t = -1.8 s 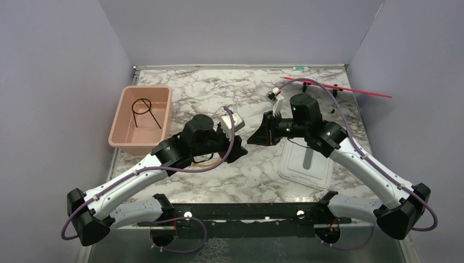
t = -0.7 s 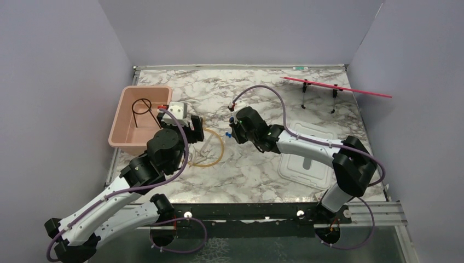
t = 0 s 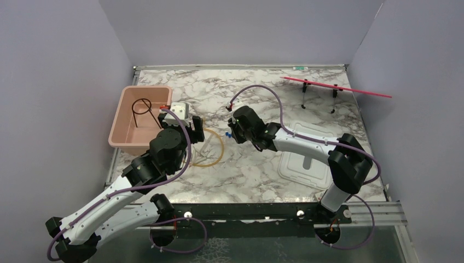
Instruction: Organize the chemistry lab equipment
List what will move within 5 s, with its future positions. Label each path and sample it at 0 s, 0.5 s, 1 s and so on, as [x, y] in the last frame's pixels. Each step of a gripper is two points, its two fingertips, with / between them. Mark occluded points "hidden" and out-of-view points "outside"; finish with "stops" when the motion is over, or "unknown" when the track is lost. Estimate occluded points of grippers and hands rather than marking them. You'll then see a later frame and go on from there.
clear rack of blue-capped tubes: [232, 137] [232, 137] [232, 137] hidden hidden [232, 137] [232, 137] [237, 135] [247, 133] [259, 131] [259, 131]
robot's left gripper: [182, 117]/[201, 119] [182, 118]/[201, 119] [182, 118]/[201, 119] [182, 118]/[201, 119] [182, 118]/[201, 120] [182, 118]/[202, 120] [183, 118]/[203, 120] [184, 118]/[203, 120] [184, 118]/[204, 120] [188, 120]/[208, 123] [191, 120]/[209, 120]
robot's right gripper: [233, 134]/[235, 133] [233, 137]/[234, 136] [232, 139]/[234, 137] [230, 142]/[238, 137] [239, 133]/[250, 129] [248, 137]/[257, 136] [250, 137]/[256, 136] [253, 136]/[259, 135] [267, 134]/[273, 134] [277, 135]/[284, 135] [266, 121]/[278, 120]

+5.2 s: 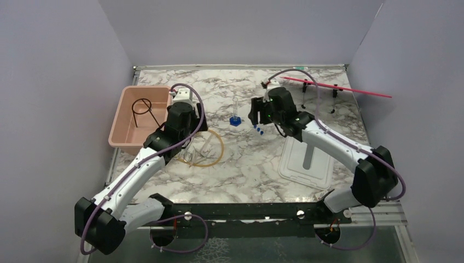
graduated cylinder with blue base: [235, 115] [235, 115] [232, 118] [229, 126] [227, 131] [216, 129] [178, 115] [156, 118] [157, 123] [160, 127] [161, 131]
robot's left gripper: [188, 119]/[206, 118] [194, 121]/[213, 119] [200, 119]/[218, 119] [222, 119]/[230, 123] [232, 127]/[234, 128] [224, 122]/[227, 123] [175, 104]/[178, 104] [154, 114]/[157, 114] [160, 122]/[163, 122] [161, 125]/[166, 124] [159, 121]/[165, 121]
robot's right gripper: [249, 116]/[262, 113] [228, 107]/[236, 104] [228, 106]/[232, 105] [227, 110]/[229, 108] [225, 115]/[227, 114] [237, 105]/[246, 104] [254, 110]/[264, 111] [253, 114]/[263, 115] [252, 117]/[262, 117] [252, 118]/[262, 119] [250, 120]/[261, 120]

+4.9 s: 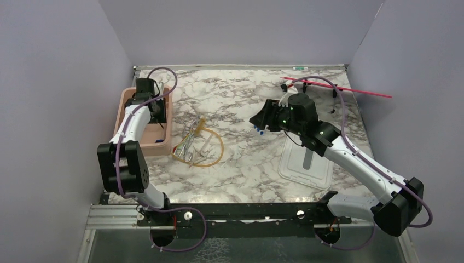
clear glass tube: [204, 147] [204, 147] [204, 147] [204, 147] [209, 147] [212, 126] [211, 124] hidden hidden hidden [165, 126]
robot's left gripper: [159, 122]/[165, 121] [158, 105]/[167, 104] [181, 114]/[190, 113] [182, 120]/[190, 119] [186, 124]/[199, 123] [207, 124]/[213, 125] [216, 124]/[216, 124] [190, 98]/[190, 98] [153, 104]/[153, 104] [163, 118]/[163, 118] [162, 120]/[165, 119]
robot's right gripper: [251, 120]/[261, 120] [240, 130]/[250, 130] [209, 144]/[216, 145] [202, 143]/[208, 145] [210, 143]/[210, 143] [213, 119]/[213, 119] [213, 114]/[214, 114] [225, 109]/[232, 109] [228, 127]/[236, 128] stops

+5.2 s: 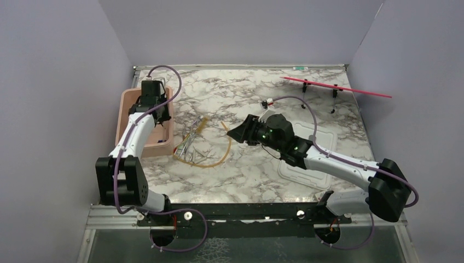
metal crucible tongs: [188, 142] [188, 142] [188, 142] [188, 142] [190, 142] [201, 133] [212, 119] [209, 118] [203, 112] [167, 110] [161, 120]
robot's left gripper: [161, 116]/[166, 116] [160, 102]/[169, 100] [170, 107]/[180, 106] [170, 108]/[181, 107] [170, 109]/[181, 108] [173, 111]/[185, 110] [193, 110]/[203, 109] [211, 110]/[213, 110] [207, 106]/[207, 106] [168, 98]/[168, 98] [160, 110]/[160, 110]
robot's right gripper: [228, 132]/[236, 133] [209, 137]/[215, 138] [187, 142]/[190, 142] [188, 145]/[192, 146] [188, 145]/[189, 146] [199, 136]/[199, 136] [213, 121]/[213, 121] [210, 123]/[210, 123] [210, 122]/[215, 119] [230, 118]/[239, 116] [232, 124]/[240, 122]

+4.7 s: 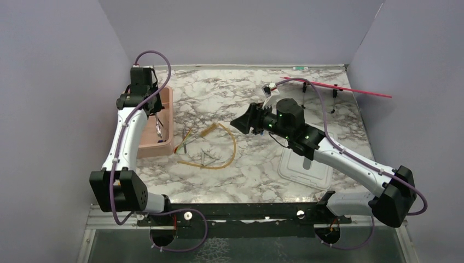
test tube brush with tan bristles: [203, 134] [203, 134] [203, 134] [203, 134] [203, 134] [203, 134] [203, 134] [201, 135] [200, 136] [192, 123] [167, 119]
robot's left gripper: [157, 107]/[157, 107] [163, 114]/[163, 114] [166, 118]/[167, 118] [165, 118]/[169, 117] [162, 100]/[171, 99] [206, 120]/[208, 121] [200, 136]/[206, 137] [197, 139]/[203, 140] [201, 140]/[201, 140] [199, 117]/[199, 117] [158, 106]/[158, 106]
robot's right gripper: [231, 122]/[240, 120] [232, 126]/[240, 124] [230, 128]/[239, 126] [230, 128]/[239, 127] [227, 139]/[236, 139] [230, 141]/[238, 141] [234, 146]/[242, 146] [234, 145]/[241, 146] [235, 145]/[242, 146] [236, 142]/[244, 142] [237, 142]/[244, 142]

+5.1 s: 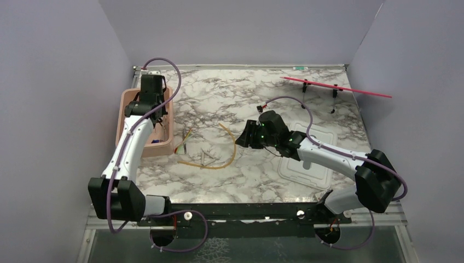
test tube brush with tan bristles: [162, 118] [163, 124] [166, 127] [167, 127] [167, 127] [167, 127] [167, 127] hidden hidden hidden hidden
clear plastic dropper: [191, 137] [191, 137] [191, 137] [191, 137] [191, 137] [191, 137] [194, 138] [204, 121] [209, 115] [210, 115] [205, 112]
robot's left gripper: [156, 111]/[156, 111] [165, 125]/[165, 125] [163, 121]/[167, 120] [161, 107]/[172, 105] [167, 111]/[179, 109] [167, 111]/[180, 108] [167, 111]/[180, 108] [178, 111]/[191, 110] [205, 115]/[210, 116] stops
robot's right gripper: [237, 142]/[244, 142] [237, 142]/[244, 142] [236, 142]/[244, 143] [211, 139]/[219, 140] [198, 133]/[204, 137] [193, 131]/[197, 134] [195, 133]/[195, 133] [205, 114]/[205, 114] [210, 102]/[210, 102] [208, 104]/[208, 104] [207, 104]/[213, 102]

